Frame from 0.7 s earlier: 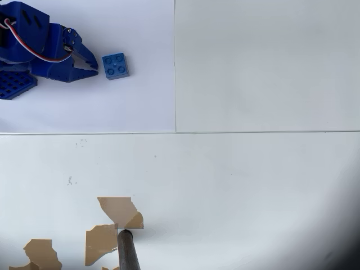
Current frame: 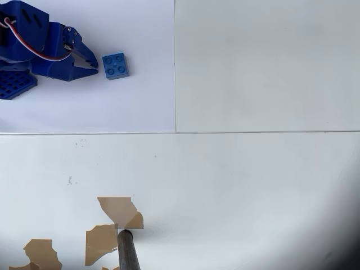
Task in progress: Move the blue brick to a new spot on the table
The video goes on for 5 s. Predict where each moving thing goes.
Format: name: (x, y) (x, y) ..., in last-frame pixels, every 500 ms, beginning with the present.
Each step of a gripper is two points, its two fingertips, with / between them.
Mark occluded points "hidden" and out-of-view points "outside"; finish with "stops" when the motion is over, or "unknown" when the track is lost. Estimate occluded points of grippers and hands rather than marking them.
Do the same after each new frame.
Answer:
blue brick: (116, 66) (116, 66) (116, 66) (116, 66) (116, 66) (116, 66) (116, 73) (98, 126) (77, 153) (57, 171) (37, 190)
gripper: (98, 69)/(98, 69) (98, 70)/(98, 70) (99, 71)/(99, 71) (96, 70)/(96, 70) (91, 68)/(93, 50) (115, 80)/(116, 50) (126, 83)/(128, 69) (100, 133)/(111, 123) (37, 190)/(51, 190) (28, 200)/(49, 201) (47, 171)/(55, 168)

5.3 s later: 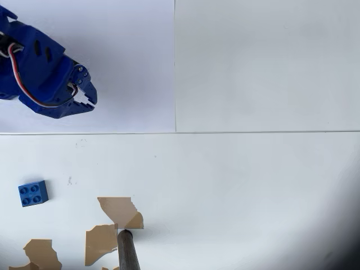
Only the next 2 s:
gripper: (96, 104)/(96, 103) (95, 81)/(95, 81) (99, 67)/(99, 67) stops

